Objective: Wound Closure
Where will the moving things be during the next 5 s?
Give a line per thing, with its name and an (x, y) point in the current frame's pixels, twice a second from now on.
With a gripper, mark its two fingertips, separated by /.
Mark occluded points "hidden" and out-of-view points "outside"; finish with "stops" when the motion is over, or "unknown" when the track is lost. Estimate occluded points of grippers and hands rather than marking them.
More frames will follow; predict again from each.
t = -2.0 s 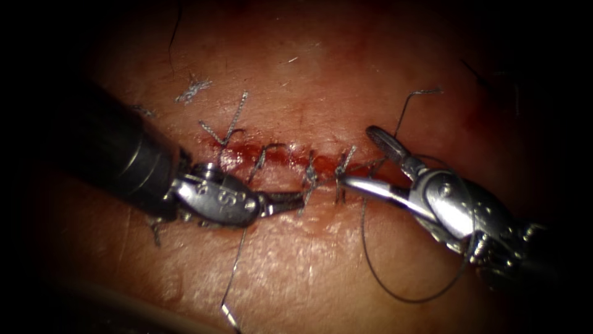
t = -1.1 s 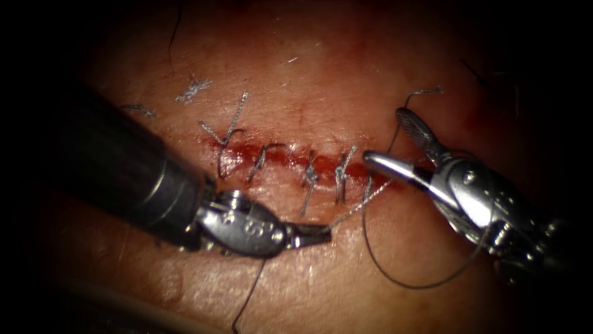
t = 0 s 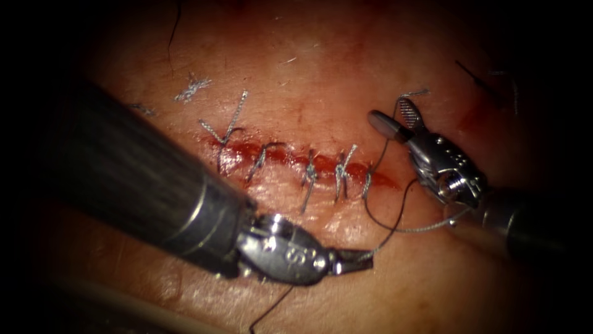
curved suture needle: (252, 331) (252, 331) (268, 301) (291, 195) (315, 90) (334, 6) hidden hidden (264, 167) (262, 45) (264, 30)
long grey suture thread: (389, 215) (387, 215) (359, 206) (367, 193) (375, 181) (375, 169) (358, 164) (359, 158) (357, 137) (354, 156) (354, 143)
left gripper: (372, 253)/(372, 265) (371, 250)/(371, 263) (319, 125)/(319, 136) outside outside outside outside outside (372, 63)/(371, 74) (316, 151)/(315, 161) (335, 151)/(334, 160)
right gripper: (403, 99)/(371, 115) (385, 105)/(380, 109) (401, 186)/(396, 193) (393, 230)/(388, 238) (385, 275)/(380, 282) (378, 311)/(374, 318) outside (397, 217)/(381, 267) (372, 65)/(352, 104) (391, 45)/(370, 88) (318, 105)/(310, 153)

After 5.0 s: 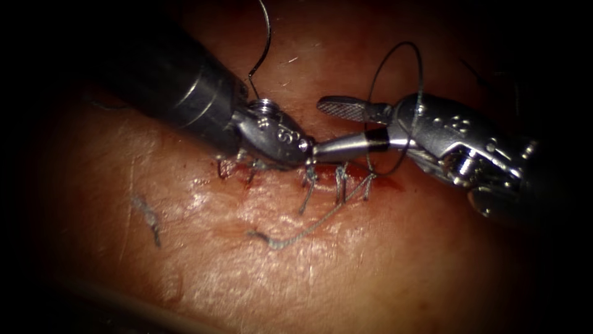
curved suture needle: (264, 30) (271, 27) (276, 25) (267, 71) (251, 150) (241, 197) hidden hidden hidden (88, 297) (101, 252)
long grey suture thread: (354, 143) (349, 169) (347, 184) (345, 195) (341, 208) (340, 217) (341, 220) (343, 222) (366, 201) (337, 206) (301, 180)
left gripper: (335, 151)/(334, 160) (323, 153)/(322, 163) (314, 156)/(313, 165) outside outside outside outside outside outside (72, 245)/(74, 261) (98, 170)/(101, 189)
right gripper: (318, 105)/(310, 153) (285, 196)/(295, 239) (274, 235)/(282, 257) (306, 202)/(308, 210) (359, 142)/(361, 149) (393, 104)/(393, 112) (397, 101)/(397, 109) (400, 97)/(401, 106) (452, 80)/(449, 101) (441, 132)/(429, 177) (408, 186)/(394, 242)

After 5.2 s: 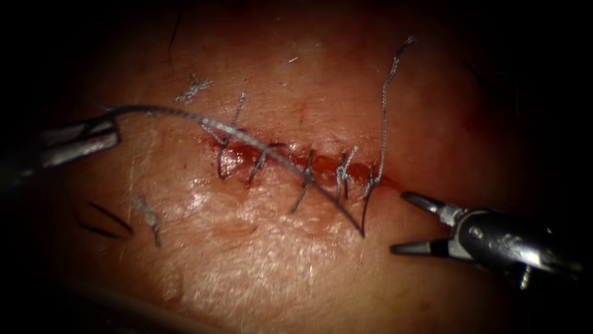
curved suture needle: (109, 223) (178, 244) (236, 267) (251, 291) (259, 286) (256, 286) (214, 275) (162, 261) (137, 263) (165, 250) (198, 271)
long grey suture thread: (295, 155) (342, 154) (380, 157) (378, 171) (378, 171) (374, 174) (367, 163) (359, 148) (358, 144) (368, 147) (371, 182)
left gripper: (115, 120)/(119, 141) (222, 149)/(225, 167) (314, 182)/(315, 197) (336, 217)/(338, 230) (340, 212)/(341, 225) (334, 212)/(335, 225) (311, 167)/(312, 179) (284, 111)/(286, 123) (268, 100)/(270, 113) (284, 98)/(286, 114) (289, 171)/(291, 188)
right gripper: (402, 195)/(390, 250) (413, 162)/(390, 215) (422, 124)/(390, 172) (418, 69)/(383, 104) (394, 46)/(361, 66) (372, 66)/(346, 83) (366, 99)/(348, 113) (367, 134)/(356, 145) (385, 139)/(361, 164) (402, 188)/(366, 233) (414, 242)/(375, 306)

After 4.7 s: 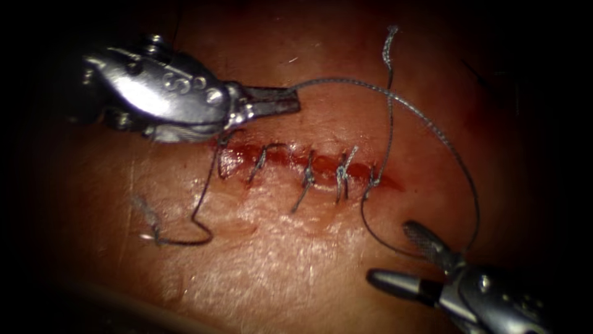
curved suture needle: (186, 238) (207, 293) hidden (148, 241) (106, 242) (89, 261) (96, 291) (117, 296) (142, 295) (159, 297) (166, 301)
long grey suture thread: (374, 148) (369, 205) (374, 206) (365, 196) (359, 173) (350, 184) (336, 219) (347, 212) (363, 194) (371, 180) (365, 169)
left gripper: (296, 91)/(299, 109) (284, 225)/(286, 241) (312, 260)/(314, 275) (341, 231)/(342, 243) (290, 176)/(291, 189) (242, 182)/(242, 196) (207, 226)/(208, 241) (249, 220)/(250, 233) (311, 201)/(311, 213) (347, 187)/(347, 198) (347, 181)/(347, 193)
right gripper: (406, 225)/(368, 276) (420, 253)/(379, 327) (416, 171)/(381, 230) (404, 119)/(364, 179) (416, 163)/(380, 221) (436, 175)/(409, 231) (456, 154)/(438, 212) (429, 138)/(409, 196) (390, 122)/(365, 181) (364, 103)/(340, 152) (358, 80)/(346, 103)

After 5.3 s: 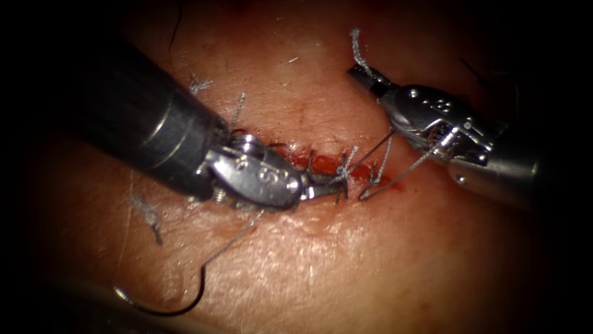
curved suture needle: (170, 303) (208, 214) (246, 124) (271, 41) (258, 14) (258, 23) (231, 50) (183, 68) (165, 71) (175, 76) (188, 85)
long grey suture thread: (361, 163) (362, 161) (363, 158) (361, 155) (359, 154) (362, 158) (370, 166) (358, 168) (338, 163) (329, 155) (323, 146)
frayed grey thread scrap: (193, 90) (193, 90) (193, 90) (193, 90) (193, 90) (193, 90) (173, 82) (133, 75) (115, 73) (121, 75) (132, 80)
right gripper: (355, 67)/(349, 73) (352, 130)/(346, 138) (349, 193)/(343, 202) (342, 253)/(336, 262) (337, 272)/(332, 281) (338, 283)/(333, 293) (410, 263)/(394, 305) (399, 179)/(375, 235) (351, 133)/(326, 178) (334, 131)/(309, 173) (316, 131)/(291, 173)

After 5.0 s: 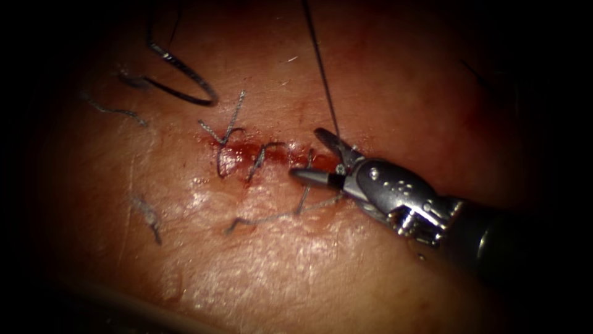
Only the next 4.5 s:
curved suture needle: (188, 85) (179, 70) (207, 40) (223, 46) (212, 105) (232, 156) stops
long grey suture thread: (323, 146) (426, 139) (372, 93) (337, 23) (333, 133) (346, 249) (352, 252) stops
frayed grey thread scrap: (132, 80) (127, 67) (156, 38) (183, 41) hidden (177, 52) stops
left gripper: outside outside outside outside (236, 112)/(276, 231) (209, 250)/(237, 327) (206, 254)/(227, 310) (244, 231)/(255, 281) (266, 251)/(272, 282) (270, 263)/(271, 269)
right gripper: (316, 131)/(291, 173) (323, 147)/(319, 156) (444, 116)/(414, 163) (522, 142)/(495, 185) (479, 166)/(450, 212) (459, 178)/(429, 223) (455, 183)/(424, 229) (453, 185)/(423, 233) (448, 188)/(417, 236) (440, 189)/(409, 238)

